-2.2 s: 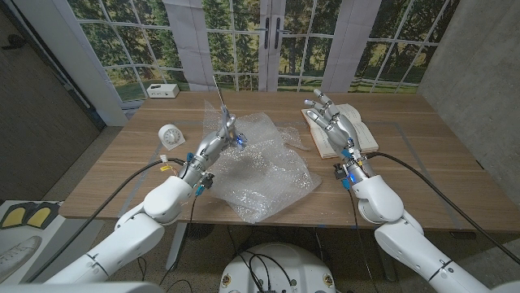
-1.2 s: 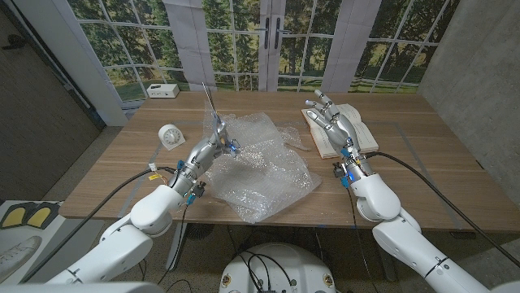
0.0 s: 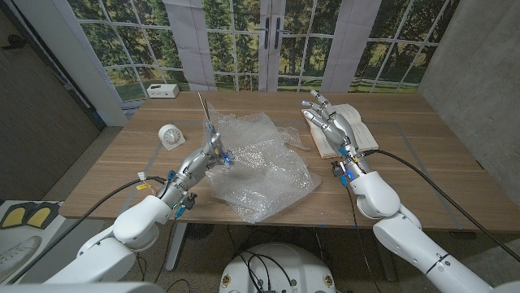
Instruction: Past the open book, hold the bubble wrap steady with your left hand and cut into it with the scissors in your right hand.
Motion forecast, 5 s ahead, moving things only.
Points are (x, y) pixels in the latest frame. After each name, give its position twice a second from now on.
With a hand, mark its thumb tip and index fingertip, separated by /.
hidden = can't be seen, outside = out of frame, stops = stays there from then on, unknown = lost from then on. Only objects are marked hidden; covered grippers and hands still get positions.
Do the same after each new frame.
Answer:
scissors with blue handles: (213, 135) (210, 140) (211, 143) (212, 145) (210, 147) (210, 149) stops
left hand: (230, 165)/(219, 133) (229, 168)/(216, 137) (229, 172)/(217, 139) (230, 175)/(217, 141) (229, 177)/(216, 143) (229, 179)/(216, 145) (229, 181)/(216, 147) stops
right hand: (304, 112)/(311, 91) (297, 112)/(304, 90) (289, 113)/(296, 89) (283, 116)/(291, 91) (279, 118)/(286, 92) (274, 119)/(281, 91) (270, 120)/(276, 92) (268, 121)/(274, 93) (267, 121)/(273, 93) (265, 122)/(271, 94) (263, 123)/(267, 95)

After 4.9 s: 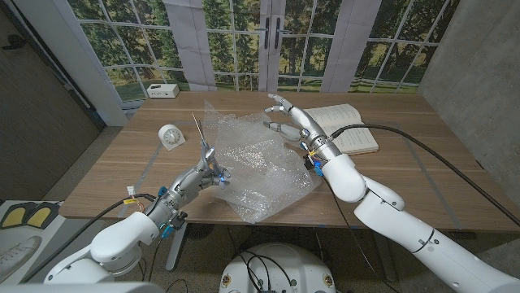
right hand: (263, 123)/(268, 95) (260, 124)/(264, 95) (258, 124)/(260, 95) (256, 124)/(257, 95) (253, 125)/(253, 96) (251, 127)/(249, 98) (248, 129)/(246, 99) (244, 131)/(243, 101) (239, 130)/(238, 100) (234, 130)/(231, 101) (229, 133)/(225, 103)

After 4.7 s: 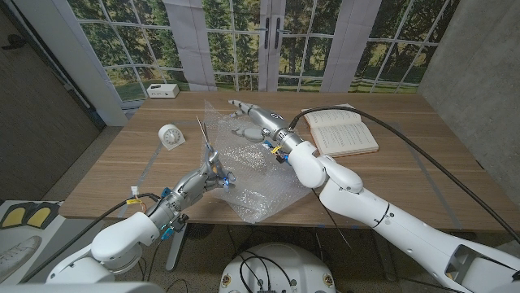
right hand: (232, 131)/(228, 101) (227, 134)/(223, 104) (223, 137)/(219, 107) (221, 138)/(217, 108) (219, 140)/(215, 110) (219, 142)/(213, 112) (219, 144)/(212, 115) (219, 146)/(210, 118) (219, 148)/(209, 121) (217, 150)/(207, 124) (216, 152)/(206, 125)

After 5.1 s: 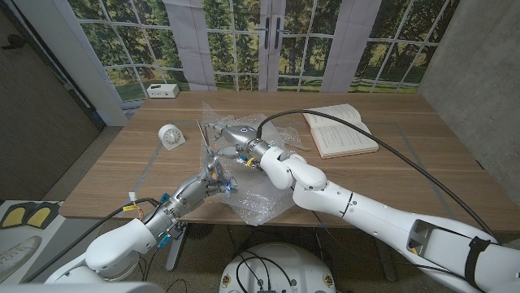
right hand: (216, 152)/(206, 125) (218, 154)/(207, 126) (219, 157)/(208, 129) (220, 159)/(210, 133) (220, 161)/(211, 136) (221, 162)/(212, 139) (222, 164)/(213, 142) stops

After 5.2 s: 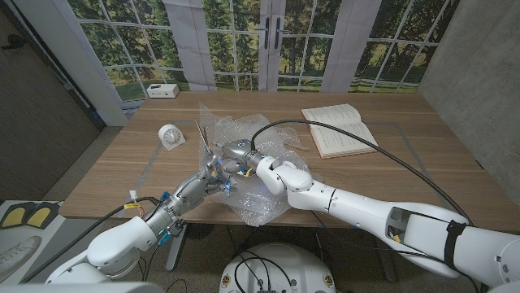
scissors with blue handles: (212, 160) (212, 159) (212, 159) (213, 159) (213, 159) (213, 158) (213, 158) (214, 155) (220, 151) (223, 152) (225, 153)
bubble wrap sheet: (253, 165) (252, 164) (253, 164) (253, 165) (256, 165) (259, 164) (264, 163) (269, 163) (273, 163) stops
left hand: (234, 190)/(216, 156) (234, 188)/(216, 155) (235, 189)/(216, 155) (235, 189)/(217, 156) (236, 189)/(217, 156) (236, 188)/(216, 154) (237, 187)/(216, 152) (239, 184)/(214, 148) (241, 181)/(218, 145) (237, 185)/(221, 144) (236, 187)/(224, 144)
right hand: (222, 164)/(213, 144) (222, 162)/(214, 143) (223, 161)/(214, 143) (223, 159)/(214, 143) (226, 154)/(217, 137) (230, 147)/(222, 128) (235, 140)/(228, 119) (243, 136)/(236, 115) (248, 133)/(240, 112) (250, 132)/(242, 112) (255, 131)/(246, 112)

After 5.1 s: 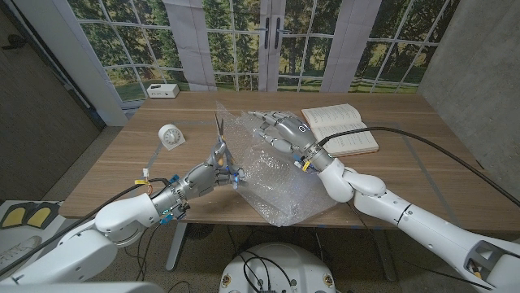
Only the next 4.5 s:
scissors with blue handles: (226, 153) (230, 157) (234, 163) (240, 167) (245, 170) (247, 169) (249, 170) (253, 171) (256, 172) (257, 174)
left hand: (236, 187)/(224, 144) (237, 192)/(228, 147) (239, 198)/(234, 153) (241, 203)/(240, 157) (241, 207)/(244, 162) (241, 207)/(247, 163) (243, 207)/(249, 163) (246, 208)/(254, 164) (247, 209)/(257, 165) (248, 211)/(258, 167)
right hand: (257, 131)/(248, 112) (264, 133)/(254, 113) (269, 135)/(257, 116) (270, 138)/(257, 120) (272, 138)/(260, 120) (274, 140)/(261, 123) (275, 142)/(262, 124) (277, 142)/(264, 124) (278, 145)/(265, 127) (279, 145)/(266, 128)

